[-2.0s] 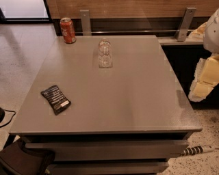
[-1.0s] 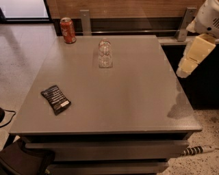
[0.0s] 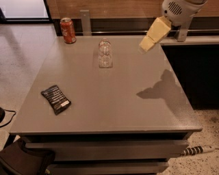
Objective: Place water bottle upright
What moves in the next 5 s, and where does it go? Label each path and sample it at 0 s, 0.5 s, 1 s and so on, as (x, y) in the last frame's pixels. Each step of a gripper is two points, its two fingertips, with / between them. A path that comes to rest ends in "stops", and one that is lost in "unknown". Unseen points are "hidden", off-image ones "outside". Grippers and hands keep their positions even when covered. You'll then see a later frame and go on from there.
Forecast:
robot gripper: (141, 51)/(170, 18) (122, 48)/(161, 22) (119, 42)/(165, 22) (117, 40)/(165, 24) (112, 39)/(158, 27) (106, 41)/(150, 31) (98, 45)/(139, 37) (95, 47)/(135, 40) (94, 47)/(134, 41) (94, 47)/(134, 42) (92, 48)/(133, 44)

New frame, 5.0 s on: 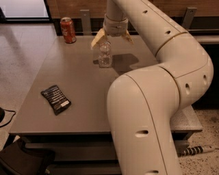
clear plastic water bottle: (105, 53) (105, 53) (105, 53) (105, 53) (106, 53) (106, 53) (105, 53) (104, 53) (106, 51) (110, 47) (118, 43)
robot gripper: (92, 48)/(133, 44) (88, 50)/(128, 45) (86, 52)/(125, 47) (86, 55)/(125, 52) (91, 57)/(123, 53) (95, 58)/(119, 53) (96, 57)/(112, 52) (96, 56)/(112, 52) (97, 53)/(113, 50) (101, 49)/(117, 46) (109, 46)/(125, 43)

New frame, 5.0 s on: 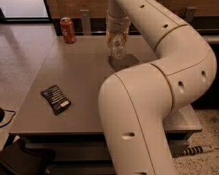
clear plastic water bottle: (118, 43) (128, 38) (132, 31) (134, 24) (136, 16) (133, 17) (130, 19) (129, 19) (123, 18) (119, 18) (117, 19)
robot gripper: (109, 46)/(125, 43) (118, 41)/(135, 37) (122, 34)/(137, 29) (124, 27)/(135, 20) (125, 20)/(133, 11) (124, 22)/(131, 13) (122, 25)/(130, 14) (121, 25)/(129, 14) (115, 25)/(124, 13) (111, 25)/(120, 12) (109, 26)/(119, 13)

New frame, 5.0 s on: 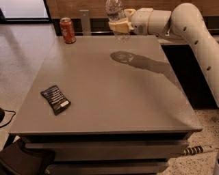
clear plastic water bottle: (117, 19) (112, 22) (105, 25) (101, 27) (98, 29) (99, 31) (100, 34) (102, 36) (104, 38) (106, 38) (106, 38)
robot gripper: (109, 26)/(119, 13) (104, 29)/(113, 16) (97, 31)/(106, 18) (93, 33)/(103, 21) (90, 36)/(100, 24) (91, 37)/(101, 26) (92, 39)/(102, 28) (95, 41)/(104, 30) (96, 42)/(105, 32) (98, 43)/(107, 33) (98, 43)/(107, 33)

